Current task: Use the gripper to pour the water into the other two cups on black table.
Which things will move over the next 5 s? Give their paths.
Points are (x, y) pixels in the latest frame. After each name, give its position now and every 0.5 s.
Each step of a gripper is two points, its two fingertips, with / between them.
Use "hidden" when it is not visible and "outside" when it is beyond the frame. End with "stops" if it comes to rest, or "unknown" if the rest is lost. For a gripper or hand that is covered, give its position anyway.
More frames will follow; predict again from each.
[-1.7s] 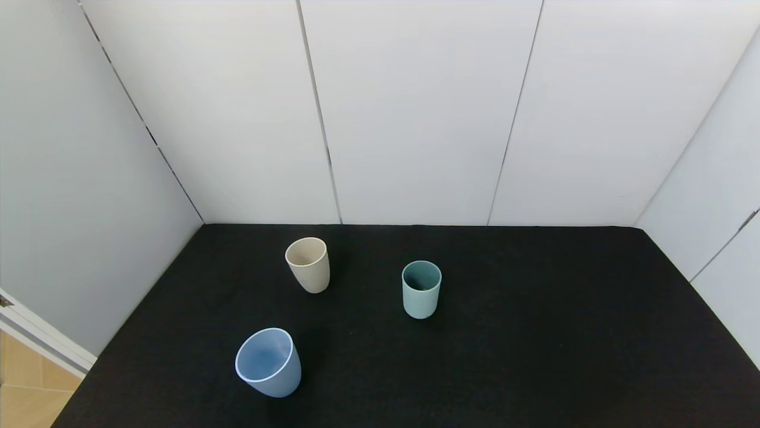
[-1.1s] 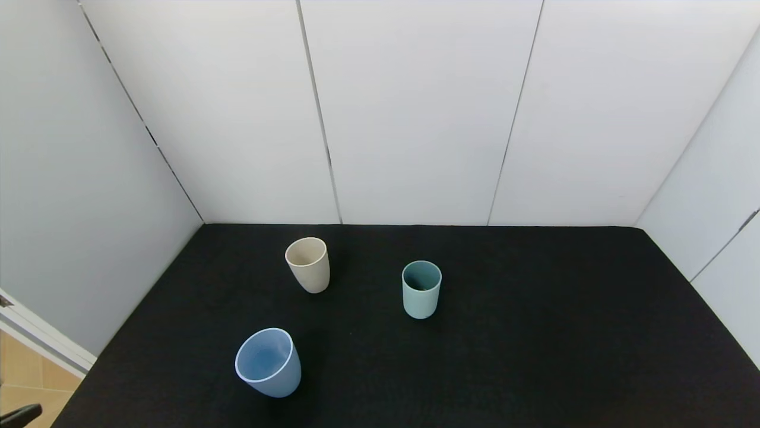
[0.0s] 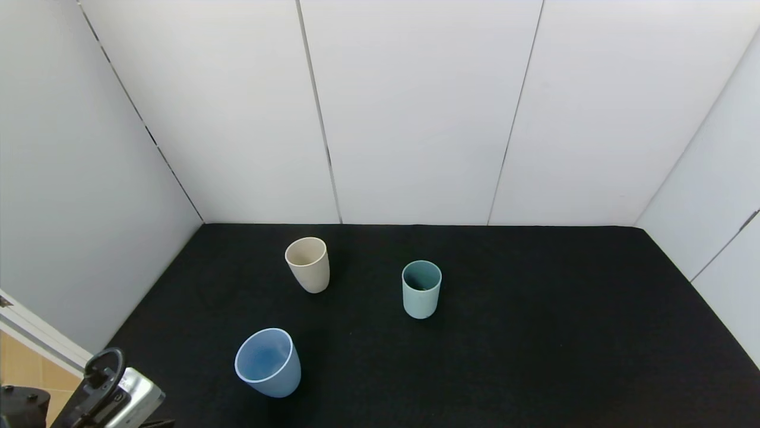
blue plastic cup: (268, 363) (268, 363) (268, 363) (268, 363) (268, 363) (268, 363) (268, 363) (268, 363) (267, 362) (265, 351) (262, 327)
robot's left gripper: (167, 425)/outside (195, 412)/outside (210, 401)/outside (227, 373)/(277, 398) (235, 370)/(283, 394) (242, 356)/(290, 379) (247, 352)/(294, 374) (250, 351)/(296, 374) (258, 356)/(291, 373) (256, 349)/(288, 365) (253, 320)/(286, 334)

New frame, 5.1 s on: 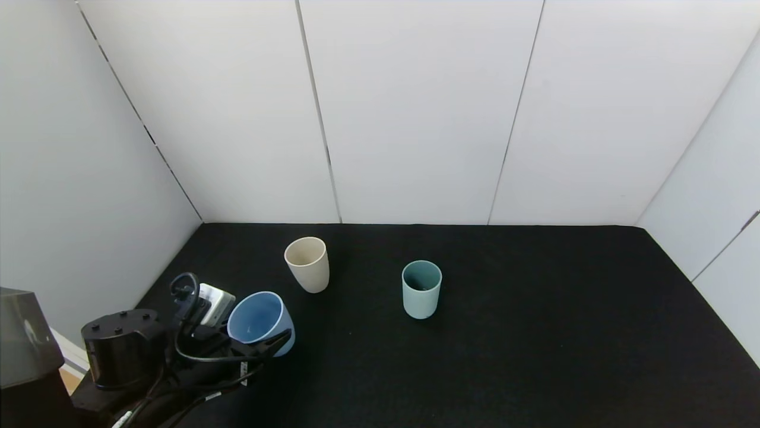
blue plastic cup: (261, 323) (246, 299) (232, 274) (228, 254) (228, 238) (236, 236) (245, 233) (249, 235) (251, 240) stops
robot's left gripper: (251, 319)/(285, 333) (237, 305)/(271, 318) (218, 267)/(252, 282) (208, 239)/(240, 257) (212, 228)/(241, 249) (230, 223)/(256, 247) (233, 218)/(257, 246) (240, 221)/(261, 251) (241, 223)/(259, 255) stops

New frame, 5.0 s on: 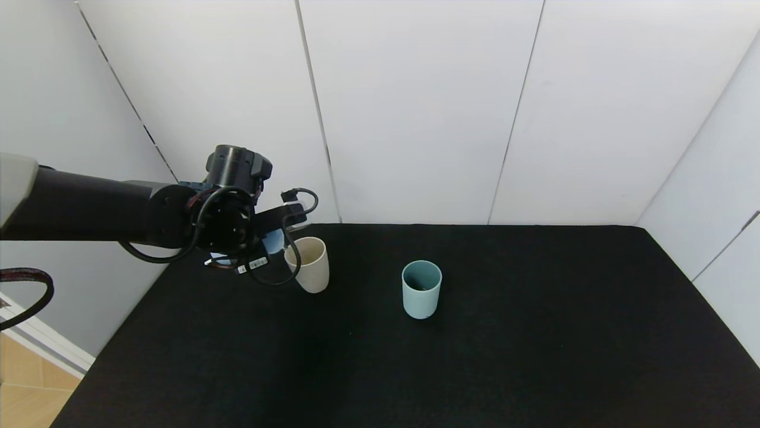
blue plastic cup: (252, 241) (254, 242) (257, 243) (260, 243) (264, 243) (287, 227) (326, 241) (336, 247) (350, 251) (367, 255) hidden
robot's left gripper: (240, 222)/(255, 256) (243, 221)/(257, 256) (244, 220)/(257, 255) (248, 216)/(263, 251) (249, 223)/(270, 256) (267, 205)/(291, 240) (311, 217)/(332, 254) (326, 225)/(345, 261) (332, 228)/(350, 265) (352, 230)/(367, 267) (367, 230)/(381, 266)

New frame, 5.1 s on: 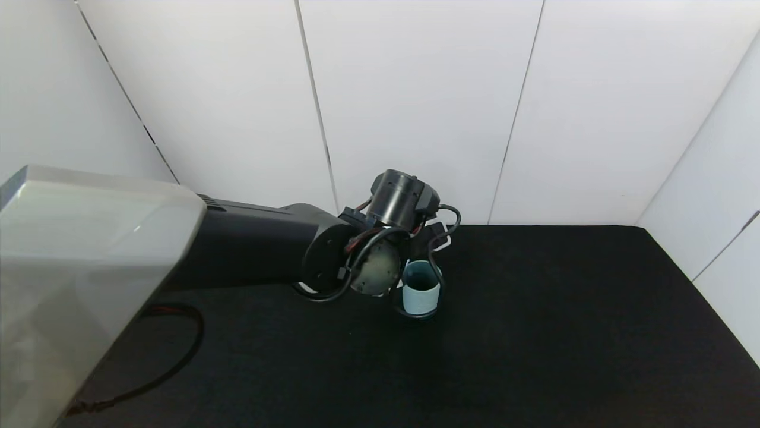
blue plastic cup: hidden hidden hidden hidden hidden hidden (352, 271) (310, 278) (281, 292) (275, 308) (275, 319)
robot's left gripper: (368, 231)/(382, 267) (374, 229)/(383, 265) (375, 223)/(380, 260) (385, 214)/(386, 252) (386, 215)/(389, 253) (374, 243)/(384, 279) (327, 245)/(351, 278) (285, 256)/(321, 277) (266, 283)/(303, 294) (260, 304)/(294, 313) (262, 316)/(295, 324)

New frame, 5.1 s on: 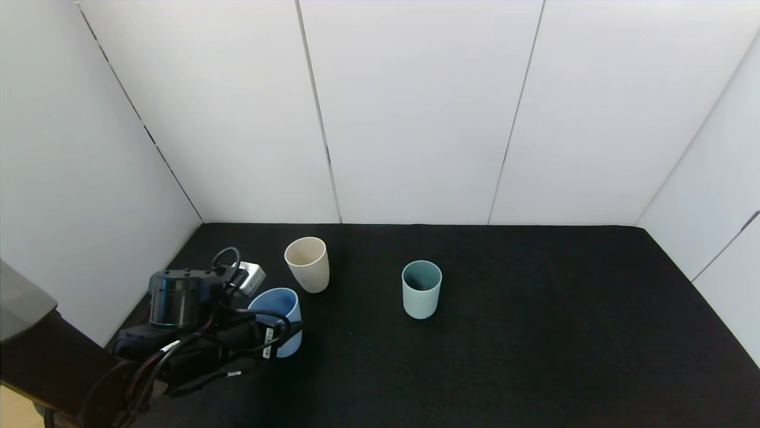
robot's left gripper: (262, 317)/(295, 325) (259, 316)/(298, 325) (253, 312)/(297, 322) (224, 306)/(276, 317) (178, 324)/(240, 337) (92, 377)/(171, 396) outside outside outside outside outside

